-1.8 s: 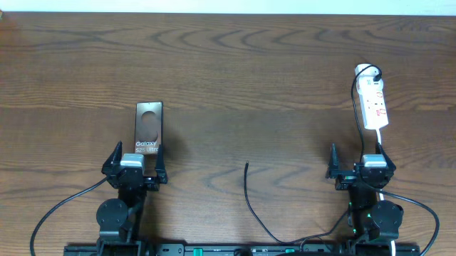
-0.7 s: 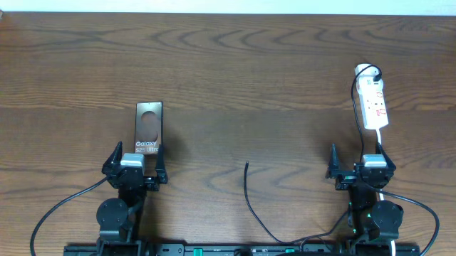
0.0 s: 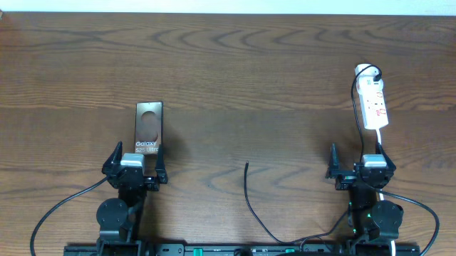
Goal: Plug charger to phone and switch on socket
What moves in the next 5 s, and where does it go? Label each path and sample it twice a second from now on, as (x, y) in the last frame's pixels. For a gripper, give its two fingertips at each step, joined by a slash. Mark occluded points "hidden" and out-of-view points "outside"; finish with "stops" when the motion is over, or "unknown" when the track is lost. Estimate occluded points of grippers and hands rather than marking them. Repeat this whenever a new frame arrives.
robot's left gripper: (126, 144)/(161, 148) (126, 144)/(161, 148) (125, 143)/(161, 146) (107, 126)/(149, 129) (75, 61)/(127, 63) (99, 75)/(141, 78) (115, 77)/(143, 80) (118, 82)/(156, 85) (123, 104)/(159, 107) (127, 116)/(162, 118) (133, 116)/(166, 119)

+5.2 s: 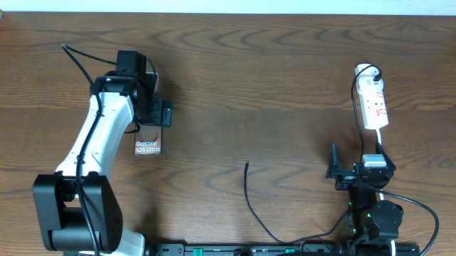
robot's left gripper: (132, 115)/(166, 118) (119, 124)/(154, 122) (124, 125)/(157, 124) (132, 130)/(164, 130) (133, 131)/(165, 132) (133, 129)/(165, 130) (133, 125)/(165, 126) (134, 125)/(165, 125) (134, 130)/(165, 131) stops

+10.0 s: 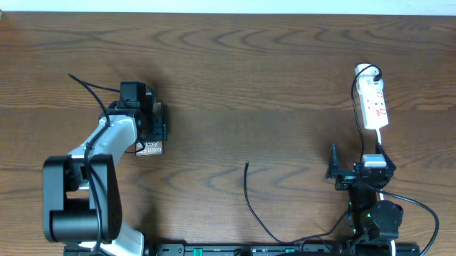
Galaxy smartphone: (149, 129) (144, 114) (154, 114) (163, 115) (178, 118) (189, 120) (195, 123) stops
robot's left gripper: (139, 132)/(162, 131) (134, 117)/(158, 116) (147, 119)/(169, 114) (158, 123)/(176, 110) (178, 127)/(188, 107) (192, 129)/(195, 105) (198, 133)/(199, 108) stops
robot's right gripper: (334, 146)/(374, 145) (334, 146)/(374, 145) (334, 146)/(374, 145) (334, 146)/(374, 145) (334, 146)/(374, 145) (334, 146)/(374, 145) (334, 146)/(374, 145) (334, 146)/(374, 145) (332, 146)/(373, 144) (328, 145)/(368, 139) (324, 106)/(358, 103)

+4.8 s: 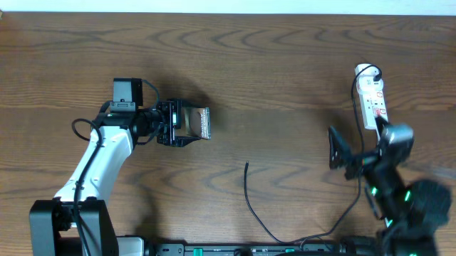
Galaxy smartphone: (196, 123) (201, 127) (199, 127) (199, 128) (201, 128) (202, 127) (206, 127) (209, 127) stops
robot's left gripper: (198, 134)/(198, 108) (201, 138)/(203, 113) (197, 137)/(199, 112) (198, 139)/(201, 114) (196, 138)/(200, 114) (200, 135)/(204, 111) (201, 132)/(204, 107) (208, 135)/(212, 110) stops
robot's right gripper: (331, 126)/(373, 116) (310, 82)/(334, 88) (280, 85)/(297, 102) (236, 111)/(255, 118) (227, 116)/(251, 116) (212, 128)/(236, 126) (203, 131)/(223, 129) (203, 132)/(222, 129) (204, 129)/(218, 127) (205, 129)/(216, 127) (206, 129)/(214, 127)

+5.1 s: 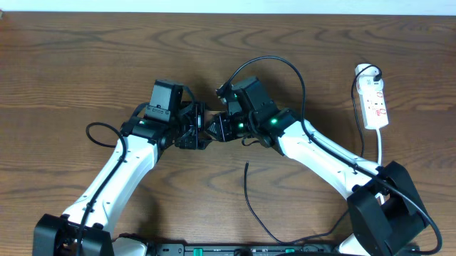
Galaxy smartphone: (209, 126) (209, 126) (209, 126) (209, 126) (209, 126) (211, 126) (228, 110) (253, 75) (240, 55) (214, 57) (199, 64)
robot's left gripper: (210, 136)/(210, 111) (210, 136)/(210, 111) (210, 136)/(210, 111) (210, 136)/(210, 111) (210, 136)/(210, 111) (211, 138)/(212, 107) (209, 137)/(211, 106) (183, 117)/(185, 87) (171, 81)/(173, 55) (172, 72)/(171, 45) (179, 68)/(176, 41)
robot's right gripper: (206, 129)/(213, 127) (207, 129)/(212, 128) (209, 128)/(211, 128) (209, 128)/(211, 128) (210, 128)/(210, 128) (210, 128)/(210, 127) (228, 112)/(229, 112) (258, 77)/(259, 78) (248, 57)/(248, 57) (223, 59)/(223, 59) (203, 65)/(203, 66)

